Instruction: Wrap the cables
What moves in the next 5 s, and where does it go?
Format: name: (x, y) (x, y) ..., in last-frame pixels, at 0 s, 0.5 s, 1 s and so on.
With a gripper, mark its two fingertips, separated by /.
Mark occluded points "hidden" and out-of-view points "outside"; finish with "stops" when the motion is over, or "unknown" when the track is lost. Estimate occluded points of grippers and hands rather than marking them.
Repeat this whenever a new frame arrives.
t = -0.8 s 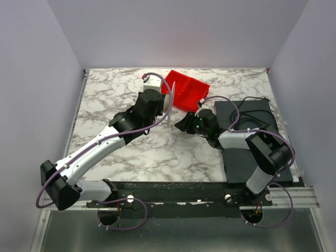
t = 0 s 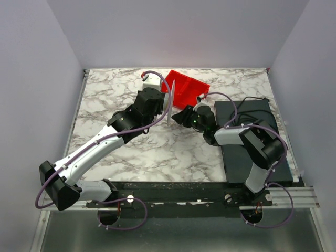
white plastic spool: (166, 102) (166, 102) (164, 101) (163, 103) (161, 110) (162, 115) (162, 118) (162, 120) (163, 122) (163, 124) (164, 126)
robot's left gripper: (155, 100)/(155, 100) (155, 100)/(155, 100) (155, 98)/(155, 98) (160, 104)/(160, 104) (162, 109)/(162, 109) (164, 118)/(164, 118) (167, 121)/(167, 121) (168, 124)/(168, 124) (169, 129)/(169, 129) (171, 133)/(171, 133) (174, 140)/(177, 144)
robot's right gripper: (173, 116)/(177, 118) (174, 118)/(175, 118) (171, 127)/(171, 127) (174, 119)/(174, 119) (180, 123)/(180, 123) (182, 127)/(182, 127) (186, 123)/(186, 123) (188, 122)/(188, 122) (184, 124)/(184, 124) (184, 128)/(184, 128) (183, 129)/(183, 129)

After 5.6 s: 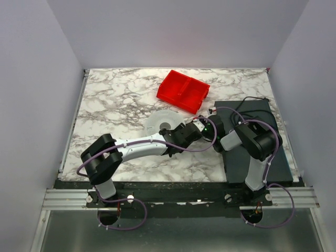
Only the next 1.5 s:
robot's left gripper: (174, 140)/(180, 145) (175, 139)/(182, 146) (172, 129)/(186, 140) (152, 113)/(171, 116)
robot's right gripper: (181, 127)/(183, 129) (183, 112)/(186, 116) (182, 103)/(190, 110) (193, 94)/(204, 101)

